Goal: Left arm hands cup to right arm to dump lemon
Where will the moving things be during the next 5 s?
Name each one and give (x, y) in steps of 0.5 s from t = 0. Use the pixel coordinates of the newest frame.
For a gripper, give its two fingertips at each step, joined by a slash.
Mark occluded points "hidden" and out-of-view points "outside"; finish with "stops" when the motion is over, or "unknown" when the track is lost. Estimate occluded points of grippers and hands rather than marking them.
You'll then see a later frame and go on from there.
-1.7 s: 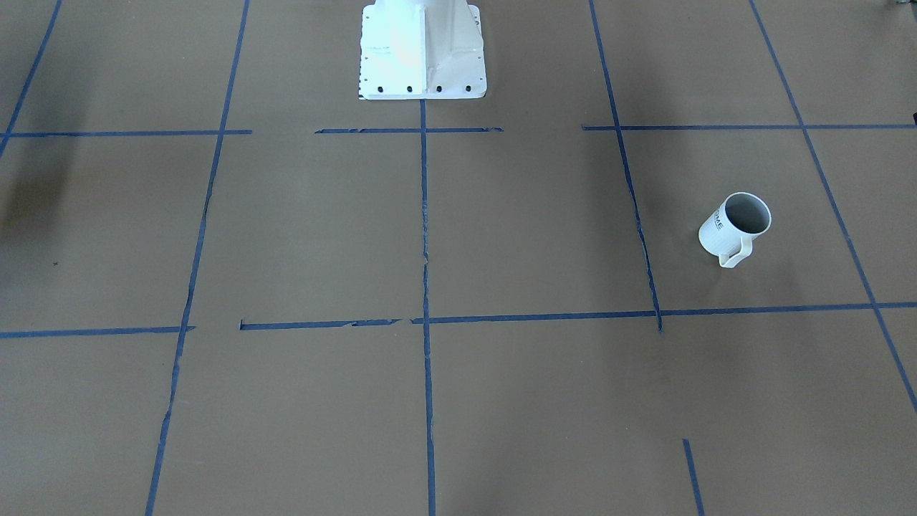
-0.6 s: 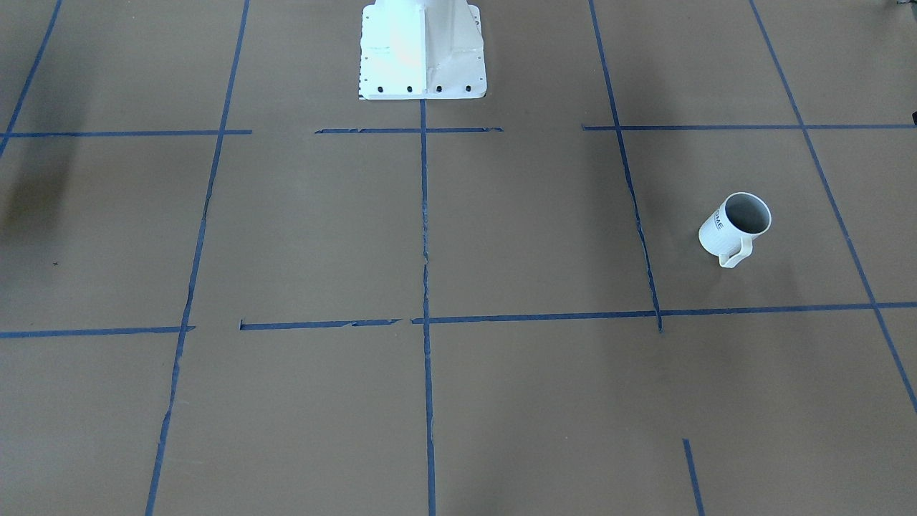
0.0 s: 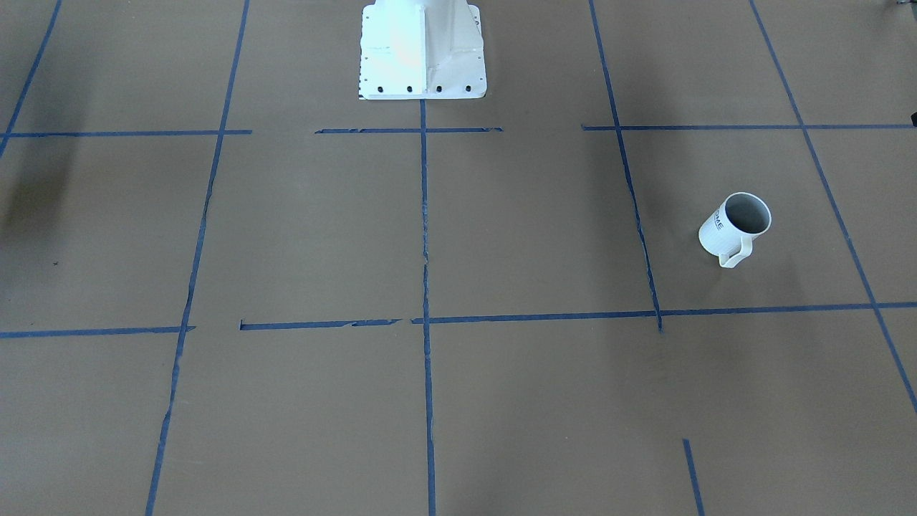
white mug: (734, 229) (734, 229) (734, 229) (734, 229) (719, 232) (695, 237) (631, 245) (542, 254) (453, 263) (401, 258) (391, 236)
yellow lemon: hidden hidden hidden hidden hidden hidden hidden hidden hidden (404, 254) (394, 235)
robot's left gripper: outside/(916, 122) outside/(877, 143) (841, 174)/(795, 171) (791, 202)/(746, 204) (775, 216)/(736, 218) (740, 226)/(737, 226) (646, 237)/(644, 237) (519, 229)/(517, 229) (440, 246)/(438, 247) (421, 243)/(419, 245) (411, 217)/(409, 218)
robot's right gripper: outside outside outside outside outside outside outside (68, 195)/(6, 226) (186, 180)/(125, 212) (301, 152)/(244, 183) (376, 147)/(321, 170)

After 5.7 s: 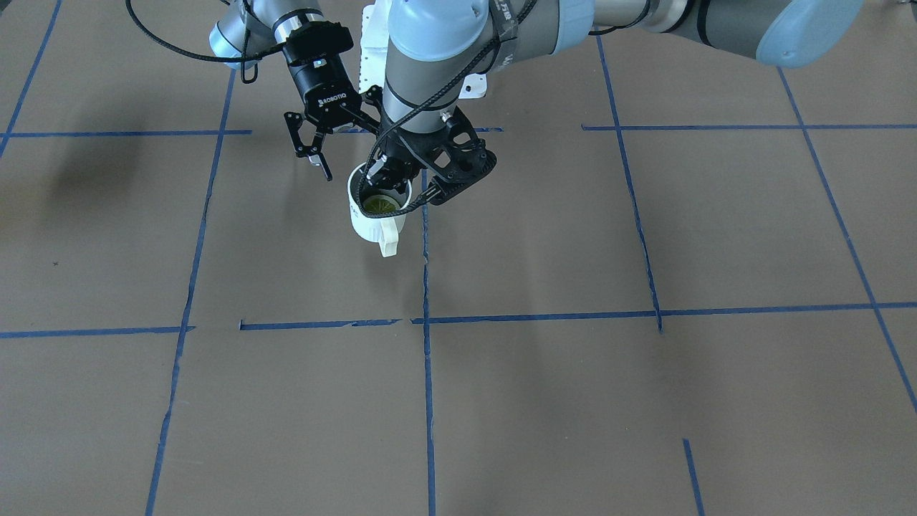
white mug: (378, 206) (364, 187) (358, 174) (336, 172) (306, 174) (277, 176) (141, 173) hidden hidden hidden hidden
yellow lemon: (380, 208) (367, 188) (361, 173) (339, 172) (310, 176) (281, 180) hidden hidden hidden hidden hidden
robot's left gripper: (402, 189)/(400, 190) (388, 169)/(386, 171) (381, 154)/(379, 155) (383, 144)/(378, 146) (406, 117)/(360, 137) (441, 105)/(389, 125) (449, 112)/(397, 132) stops
robot's right gripper: (387, 160)/(332, 179) (387, 161)/(331, 180) (386, 165)/(331, 184) (386, 170)/(337, 187) (382, 176)/(334, 191) (320, 183)/(268, 195) (148, 184)/(92, 194) outside outside outside outside

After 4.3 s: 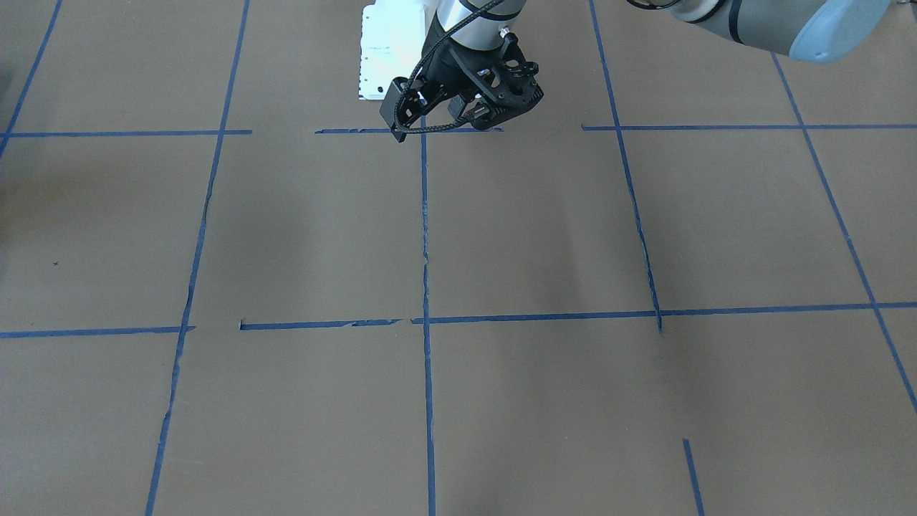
white mug: hidden hidden hidden hidden hidden hidden hidden (94, 240) (196, 227) (299, 213) (350, 203)
robot's left gripper: (450, 117)/(399, 137) (450, 114)/(398, 133) (450, 111)/(398, 130) (452, 113)/(400, 132) (453, 116)/(401, 135) (454, 119)/(402, 138) (454, 119)/(402, 138) (455, 122)/(403, 141) (455, 130)/(402, 148) (445, 138)/(390, 155) (432, 145)/(376, 162)
robot's right gripper: outside outside outside outside outside outside outside/(31, 239) (116, 244)/(115, 268) (228, 245)/(194, 265) (343, 223)/(294, 236) (389, 213)/(339, 222)

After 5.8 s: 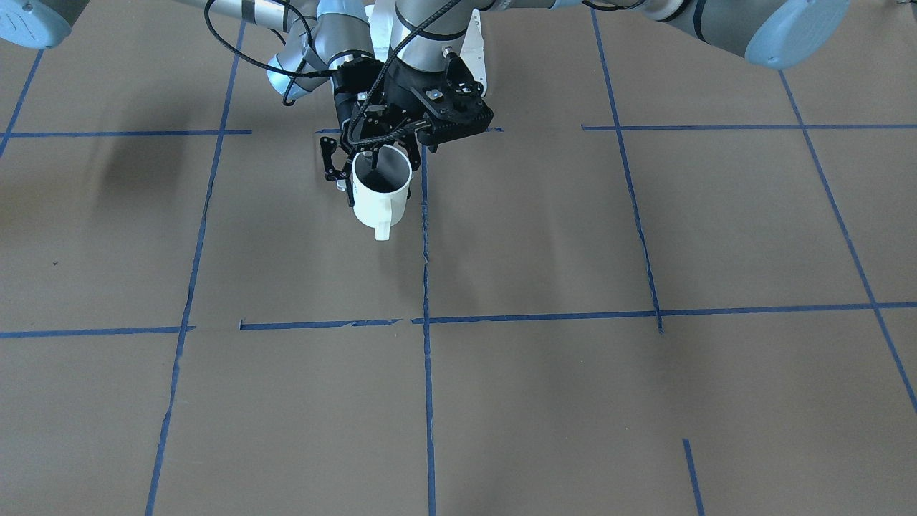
white mug: (381, 189) (381, 182) (381, 175) (383, 179) (388, 182) (492, 181) (604, 190) (723, 206) (742, 208) (749, 208) (757, 208)
robot's left gripper: (428, 151)/(372, 165) (429, 157)/(379, 170) (428, 161)/(388, 172) (411, 166)/(409, 166) (415, 162)/(412, 162) (508, 150)/(506, 151) (670, 190)/(667, 190) (764, 199)/(762, 199) (786, 198)/(784, 198) (809, 190)/(785, 189) (876, 170)/(833, 165)
robot's right gripper: (405, 199)/(355, 206) (405, 193)/(355, 200) (406, 184)/(355, 190) (409, 178)/(353, 186) (394, 182)/(340, 189) (382, 180)/(327, 187) (340, 180)/(283, 191) (269, 199)/(206, 215) (190, 204)/(123, 226) (111, 206)/(39, 229) outside

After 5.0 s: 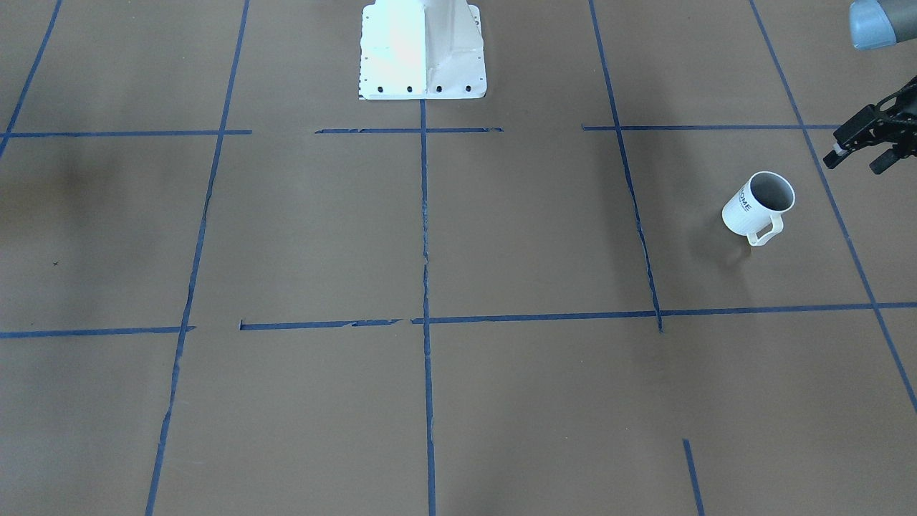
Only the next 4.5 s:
robot's left gripper: (873, 171)/(830, 166) outside/(884, 130) outside/(912, 91) outside outside outside stops

